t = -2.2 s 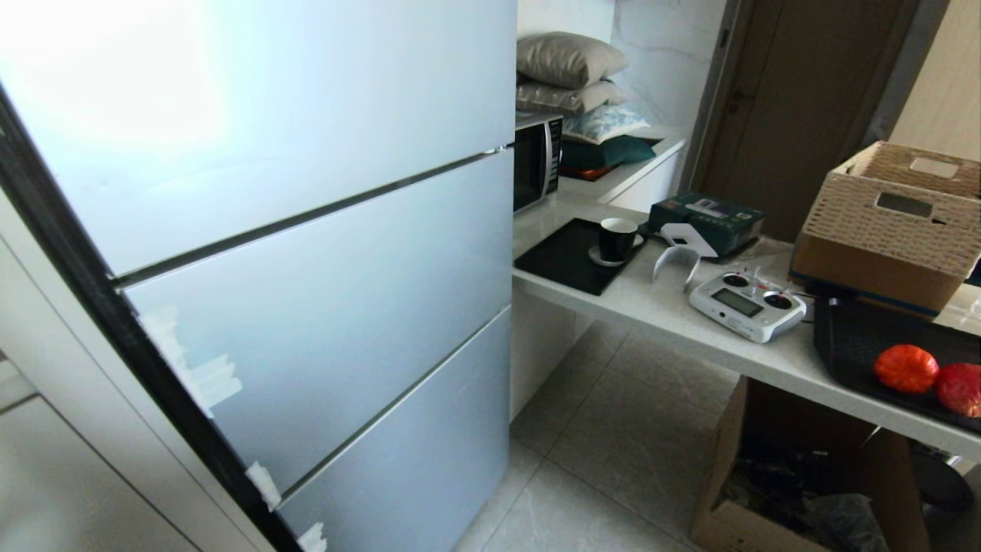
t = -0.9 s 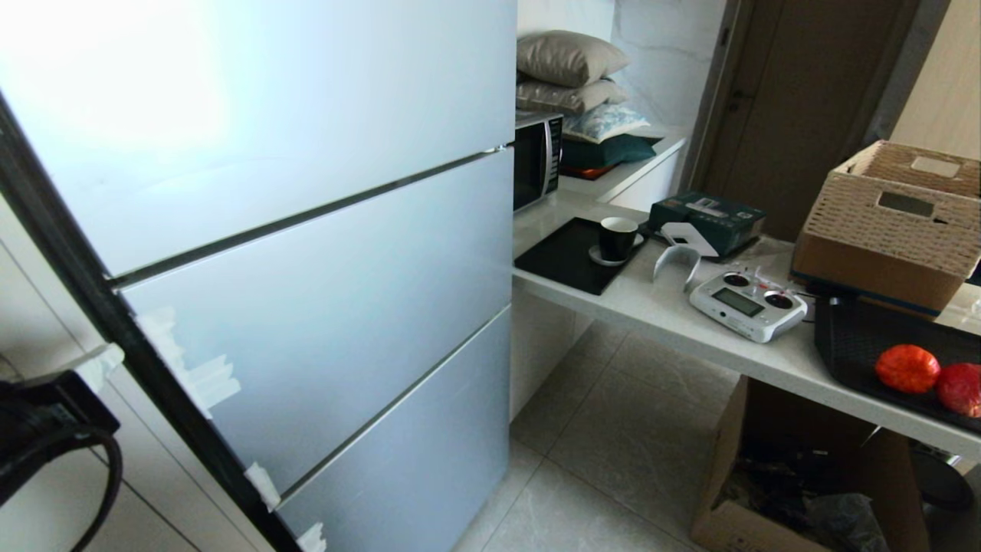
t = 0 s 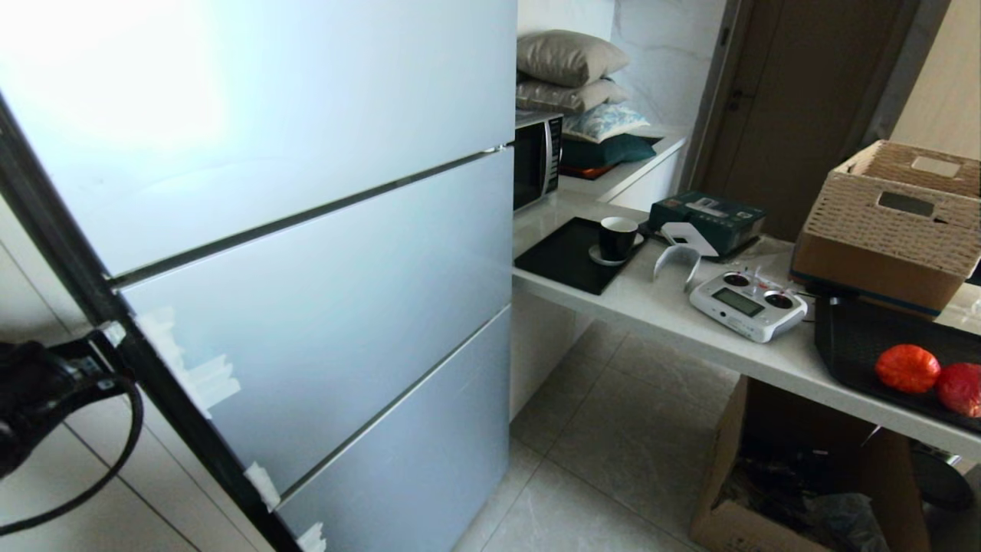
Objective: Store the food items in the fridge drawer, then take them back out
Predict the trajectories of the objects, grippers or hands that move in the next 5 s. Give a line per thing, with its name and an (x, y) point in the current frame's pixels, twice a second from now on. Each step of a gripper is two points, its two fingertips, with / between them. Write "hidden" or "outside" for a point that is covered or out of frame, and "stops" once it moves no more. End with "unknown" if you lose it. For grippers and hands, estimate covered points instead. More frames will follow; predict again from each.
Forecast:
silver middle fridge door: (343, 302) (344, 302) (352, 305) (378, 313) (458, 330) (537, 347) (628, 327) (666, 289) (670, 275) (706, 285) (796, 311)
clear plastic fridge drawer with tape: hidden hidden hidden hidden hidden (353, 317) (353, 317) (353, 317) (353, 317) (378, 313) (462, 305)
robot's left gripper: (97, 323)/(101, 322) (136, 320)/(140, 320) (196, 331)/(199, 330) (217, 344)/(221, 344) (236, 380)/(239, 380) (112, 481)/(115, 482) outside/(1, 538) outside outside stops

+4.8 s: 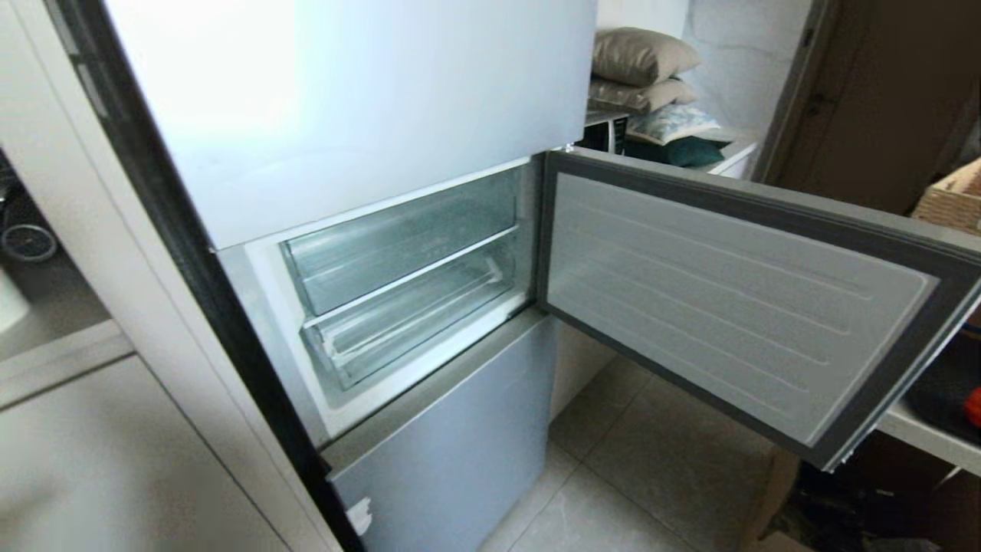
silver middle fridge door: (750, 297) (866, 332) (930, 366) (963, 399) hidden hidden hidden hidden hidden hidden hidden
clear plastic fridge drawer with tape: (411, 307) (539, 302) (678, 317) (803, 345) (858, 359) (863, 345) (868, 330) (874, 316) stops
robot's right gripper: outside outside outside outside outside outside outside outside outside (901, 459)/(943, 450) (742, 359)/(798, 354)

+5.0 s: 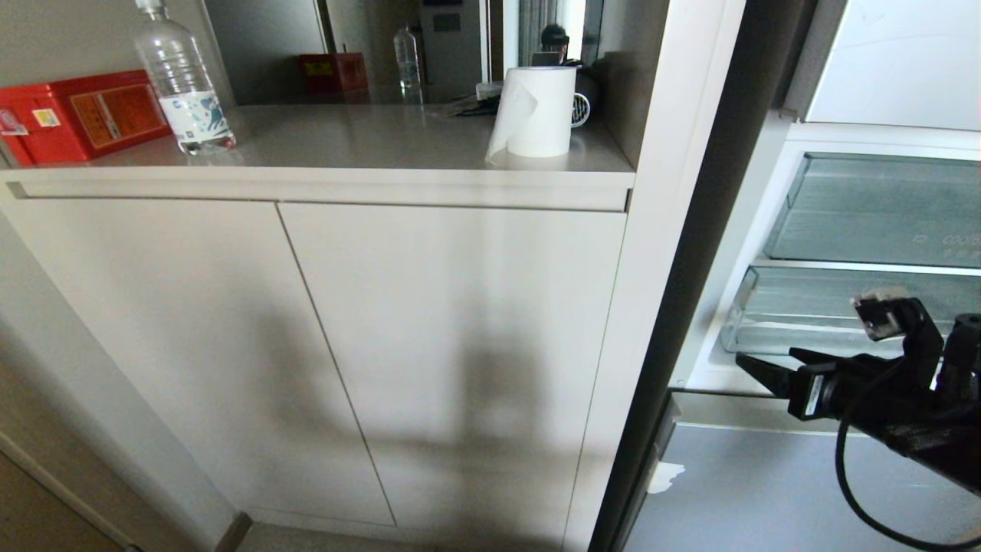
robot's right gripper: (742, 359)/(798, 354) (745, 319)/(816, 316) (745, 311)/(821, 311) (736, 302)/(810, 303) (729, 301)/(802, 303) (732, 294)/(800, 297) (748, 291)/(753, 290) (734, 294)/(737, 294) (773, 306)/(774, 306) (797, 318)/(799, 318) (795, 317)/(825, 320)

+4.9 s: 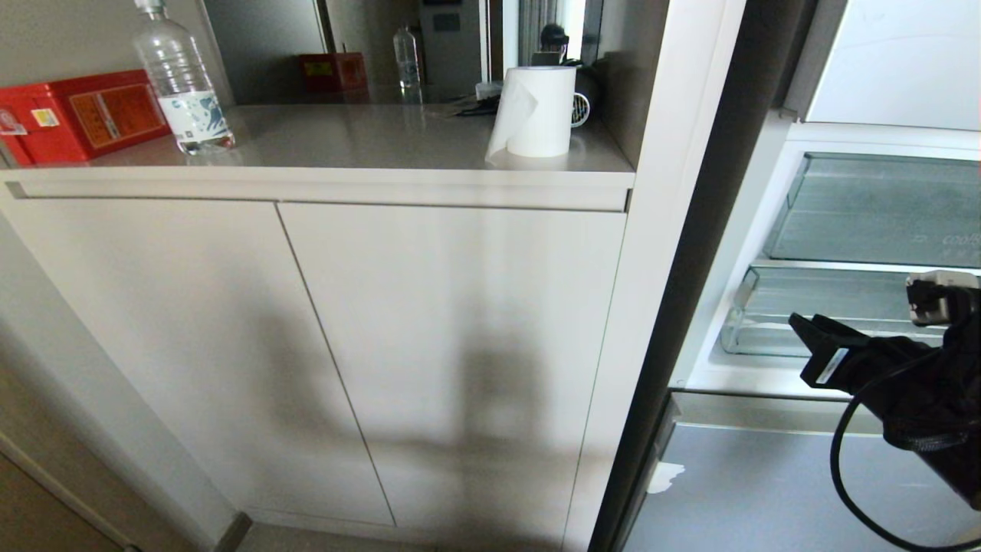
clear plastic fridge drawer with tape: (874, 313) (874, 313) (874, 313) (874, 313) (874, 313) (874, 313) (874, 313) (877, 318) (883, 330) (888, 340) (888, 340)
robot's right gripper: (799, 317)/(820, 319) (767, 312)/(826, 316) (743, 307)/(811, 312) (733, 301)/(803, 306) (731, 290)/(801, 296) (737, 291)/(790, 295) (742, 295)/(745, 295) (743, 296)/(746, 297) (785, 329)/(787, 329) (811, 356)/(848, 357) (840, 354)/(914, 359)

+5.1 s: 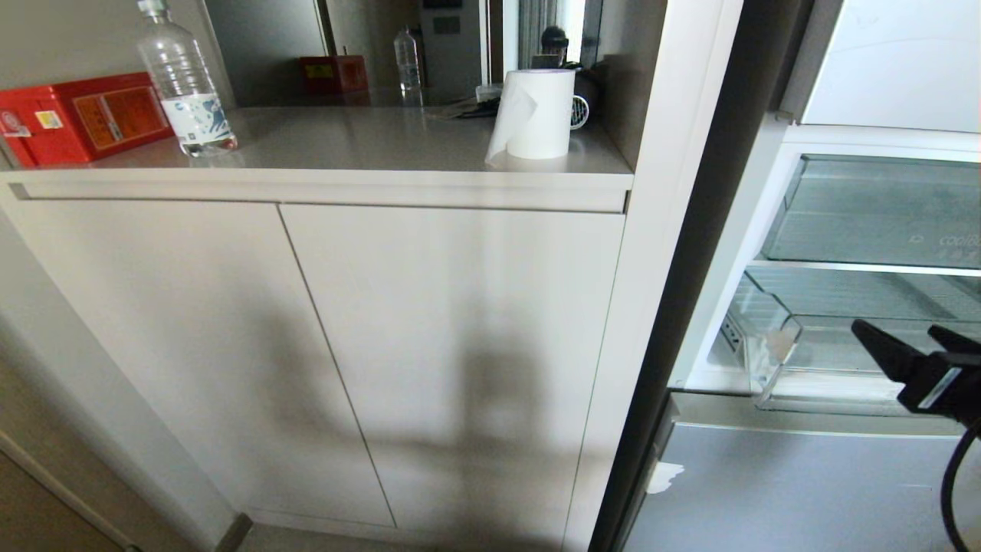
clear plastic fridge drawer with tape: (888, 340) (888, 340) (888, 340) (889, 343) (891, 347) (899, 364) (909, 390) (916, 406) stops
robot's right gripper: (862, 325)/(943, 334) (887, 269)/outside (851, 266)/(939, 274) (827, 284)/(911, 289) (853, 310)/(943, 315) (892, 349)/outside (930, 396)/outside (957, 436)/outside (949, 414)/outside (951, 349)/outside outside

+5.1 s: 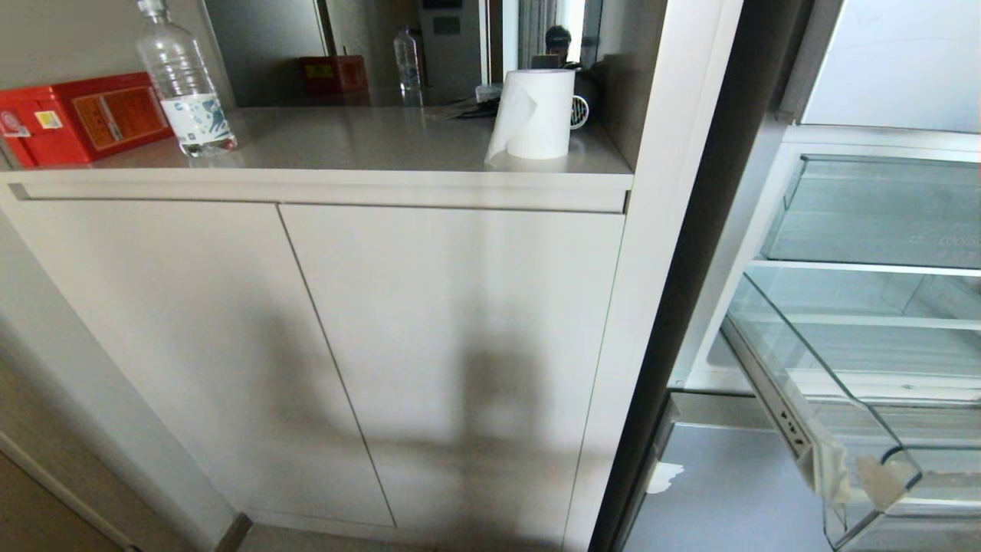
clear plastic fridge drawer with tape: (918, 409) (918, 409) (918, 409) (880, 384) (751, 355) (600, 325) (476, 309) (455, 311) stops

